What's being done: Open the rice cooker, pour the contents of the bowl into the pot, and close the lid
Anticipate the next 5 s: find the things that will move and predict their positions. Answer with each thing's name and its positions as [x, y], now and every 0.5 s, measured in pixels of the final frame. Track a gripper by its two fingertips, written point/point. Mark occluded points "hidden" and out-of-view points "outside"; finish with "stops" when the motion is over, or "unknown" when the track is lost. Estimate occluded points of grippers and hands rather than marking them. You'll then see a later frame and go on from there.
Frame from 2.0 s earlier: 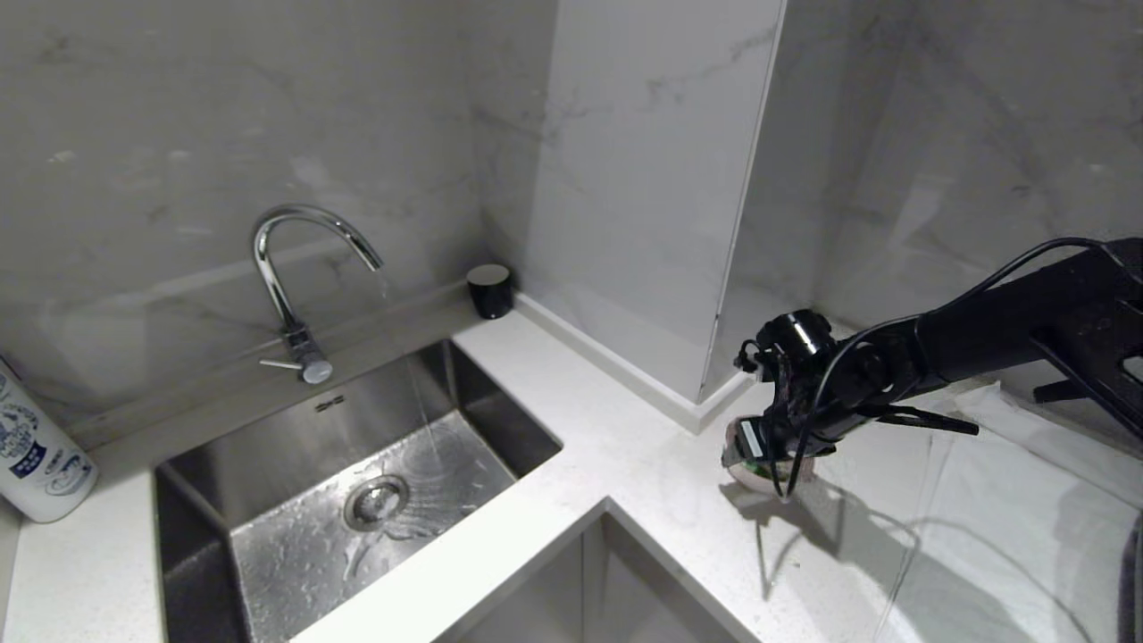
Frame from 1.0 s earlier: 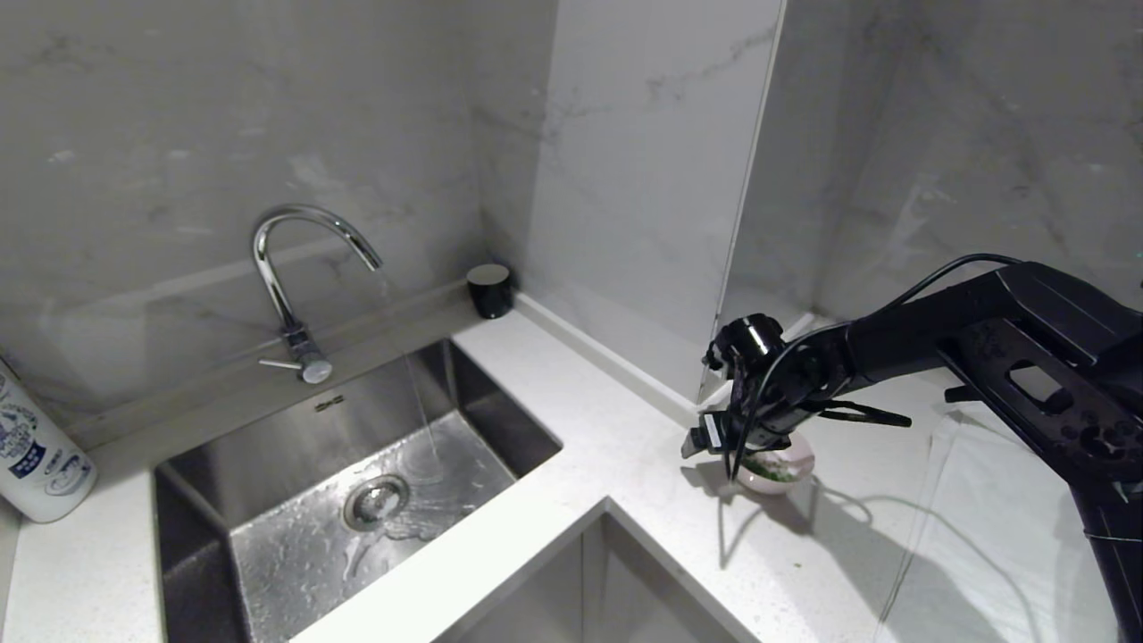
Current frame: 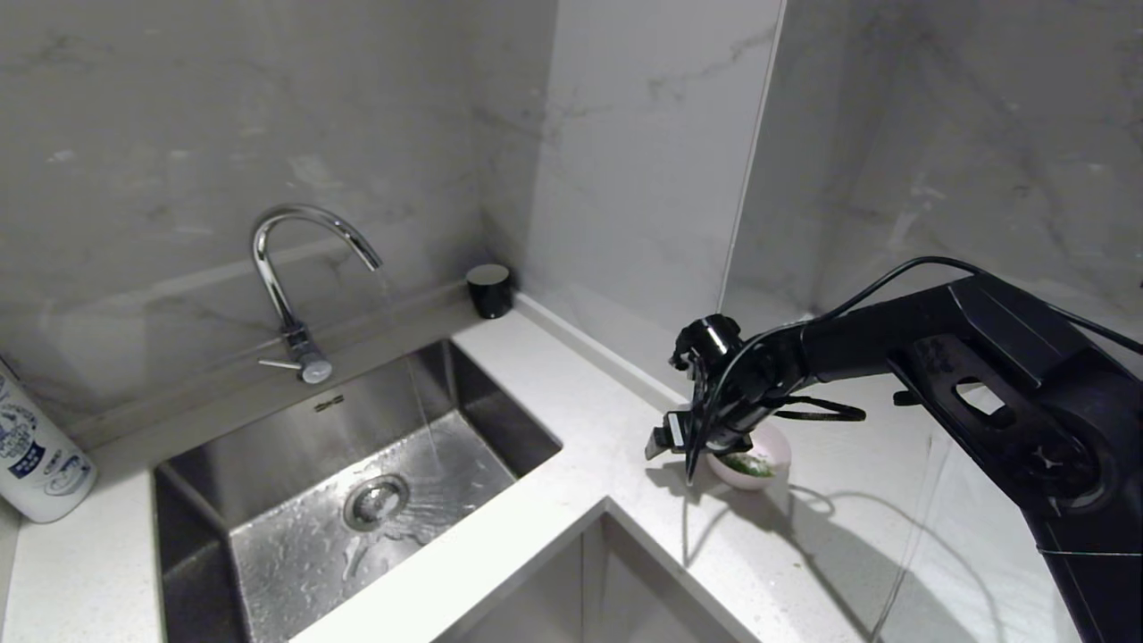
pink bowl with chopped greens: [746, 454] [729, 454] [709, 457] [701, 455] stops
robot's right gripper: [646, 453]/[710, 451] [627, 452]/[691, 448] [605, 453]/[670, 447] [597, 457]/[661, 450] [612, 434]/[677, 431] [639, 415]/[708, 413] [728, 436]/[744, 435] [794, 447]/[796, 447] [926, 404]/[928, 404] outside outside

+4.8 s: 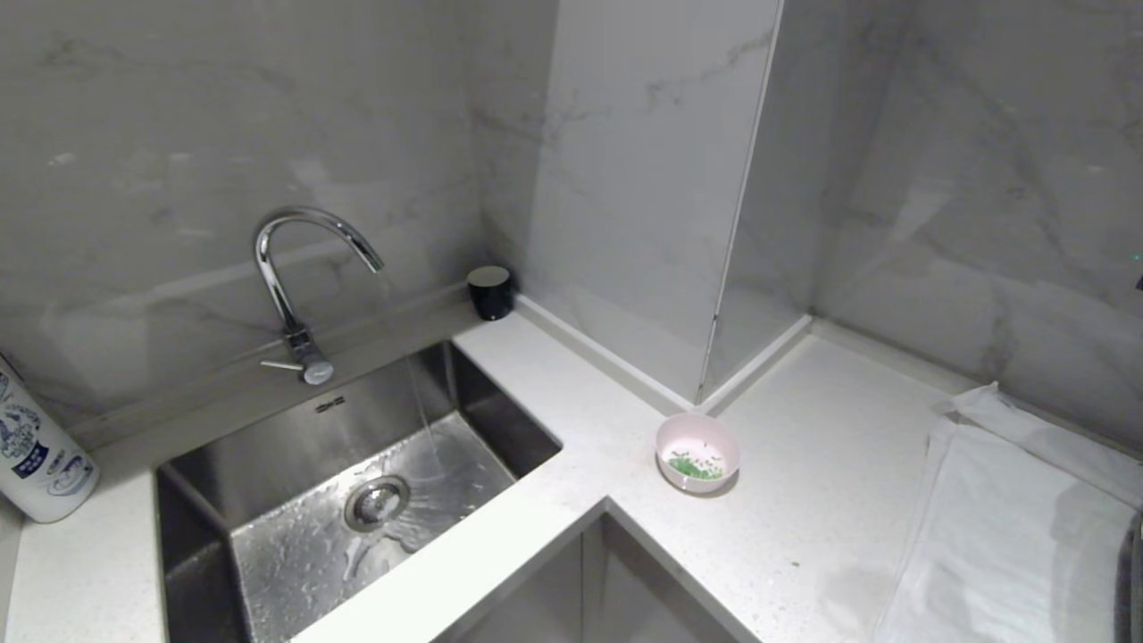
robot's left gripper: outside outside outside [70, 640]/[74, 641] [265, 429]/[268, 430] [499, 349]/[502, 349] [595, 386]/[597, 386] [646, 420]/[648, 420] [656, 441]/[695, 440] [638, 448]/[695, 448] [623, 438]/[687, 438]

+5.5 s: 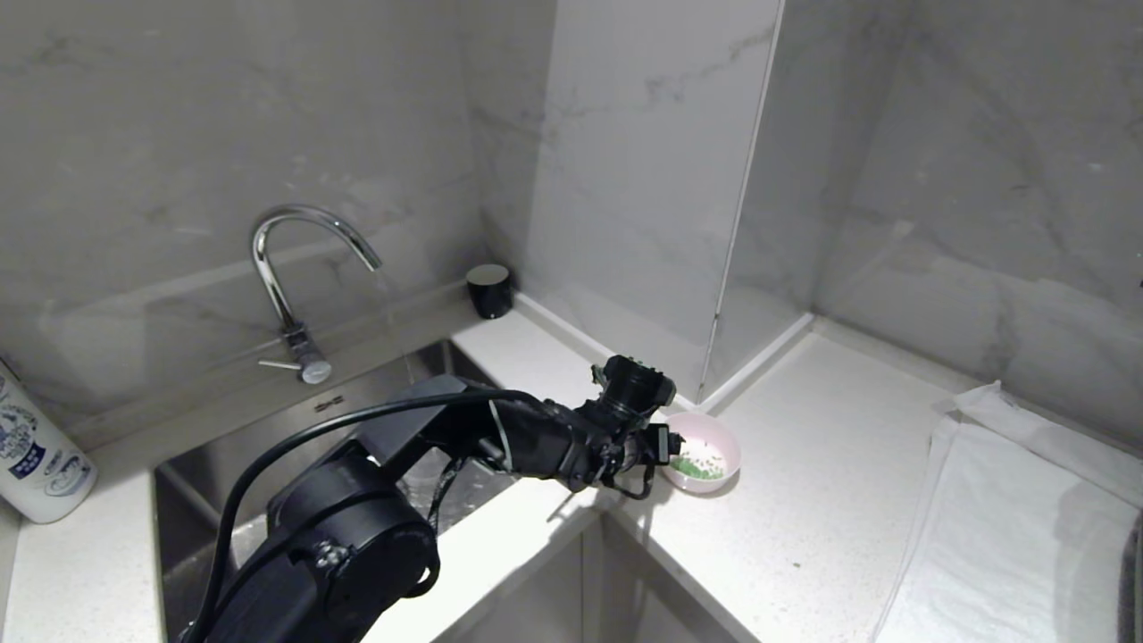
pink bowl with chopped greens: [698, 454] [698, 453] [692, 451] [681, 450] [672, 450] [662, 450] [660, 451] [664, 459] [659, 461] [627, 452] [564, 440]
robot's left gripper: [611, 439]/[678, 441] [599, 435]/[666, 442] [590, 433]/[658, 442] [570, 437]/[638, 446] [557, 425]/[624, 430] [587, 434]/[656, 443] [594, 444]/[655, 453] [620, 454]/[629, 456] [621, 454]/[625, 454] [594, 440]/[598, 441] [549, 451]/[554, 451]

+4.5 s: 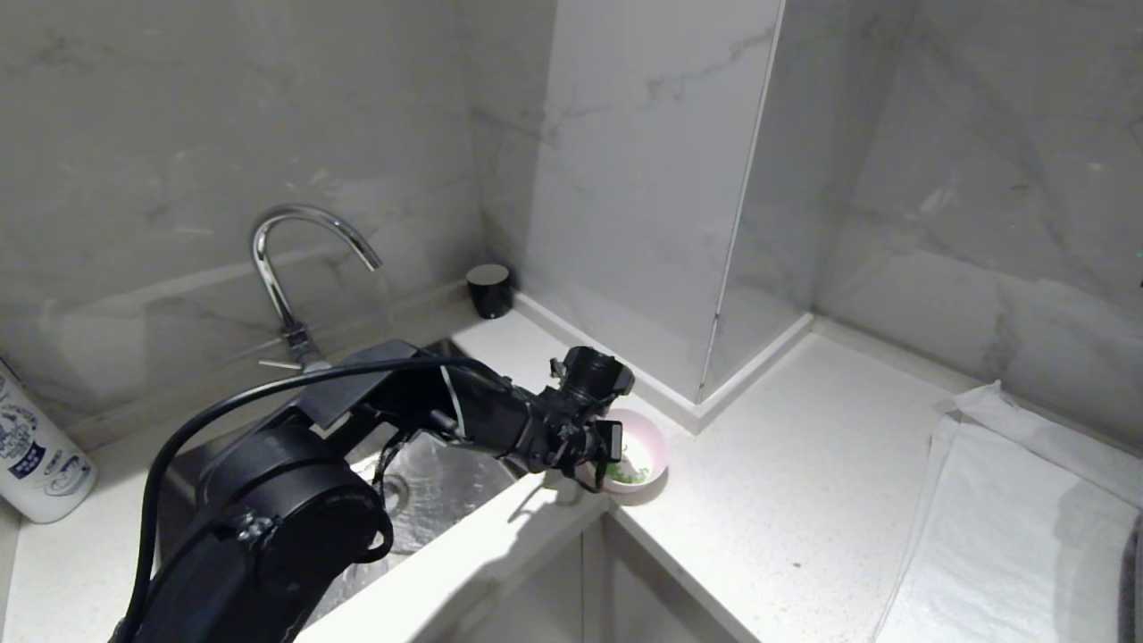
pink bowl with chopped greens: [625, 452] [560, 439] [494, 427] [441, 422] [411, 409] [401, 391] [399, 380] [399, 370] stops
robot's left gripper: [591, 440]/[595, 440] [544, 451]/[549, 450] [461, 430]/[465, 428] [405, 433]/[409, 431] [374, 421]/[378, 419] [365, 403]/[369, 401] [366, 396]/[370, 394] [368, 380]/[372, 378] stops

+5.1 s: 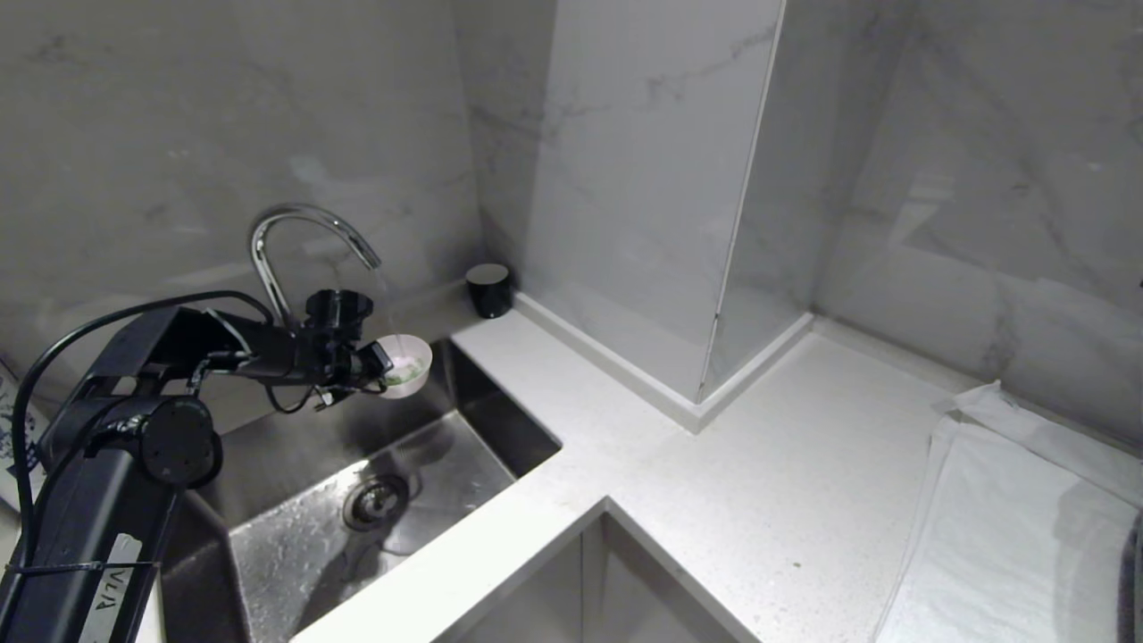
pink bowl with chopped greens: [398, 366] [397, 366] [397, 366] [397, 366] [395, 368] [393, 368] [394, 371] [397, 380] [418, 392] [462, 399] [505, 406]
robot's left gripper: [366, 378]/[370, 376] [365, 378]/[369, 376] [365, 378]/[368, 376] [363, 378]/[367, 376] [362, 378]/[366, 376] [361, 378]/[365, 376] [361, 380]/[364, 377] [361, 392]/[365, 389] [386, 404]/[389, 401] [419, 400]/[422, 398] [471, 402]/[475, 400]

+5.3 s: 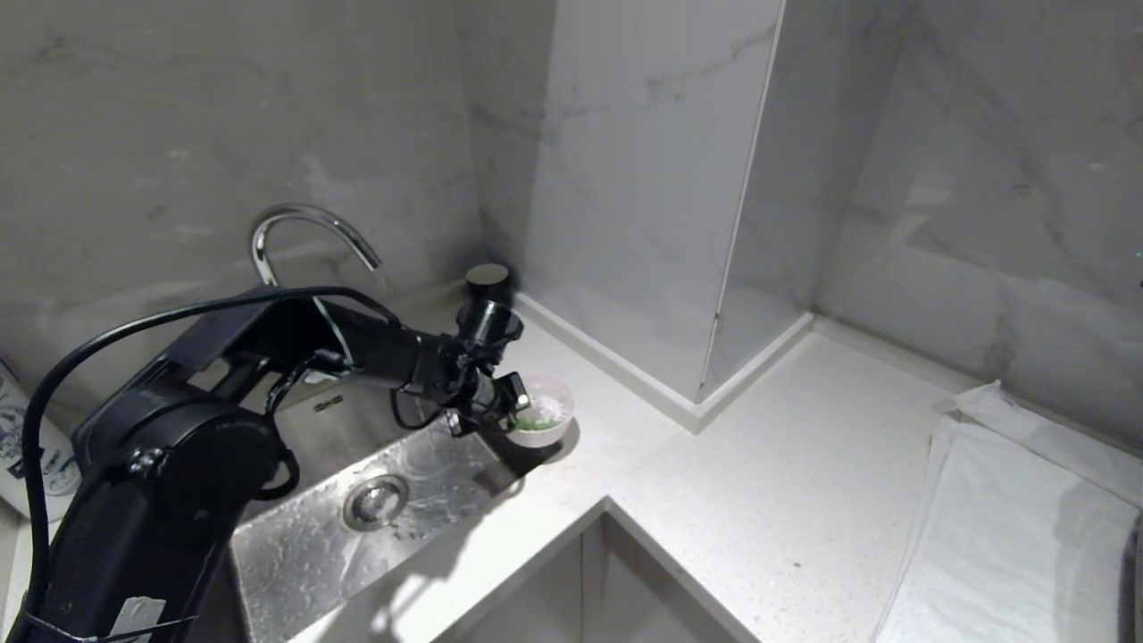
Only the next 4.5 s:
pink bowl with chopped greens: [534, 411] [593, 434] [618, 448] [630, 457] stops
robot's left gripper: [504, 416]/[508, 414] [557, 434]/[561, 432] [584, 443]/[588, 441] [593, 458]/[598, 457] [592, 464]/[611, 460] [576, 461]/[626, 450] [556, 453]/[619, 435] [508, 438]/[576, 411] [400, 444]/[472, 410] [305, 420]/[375, 378]

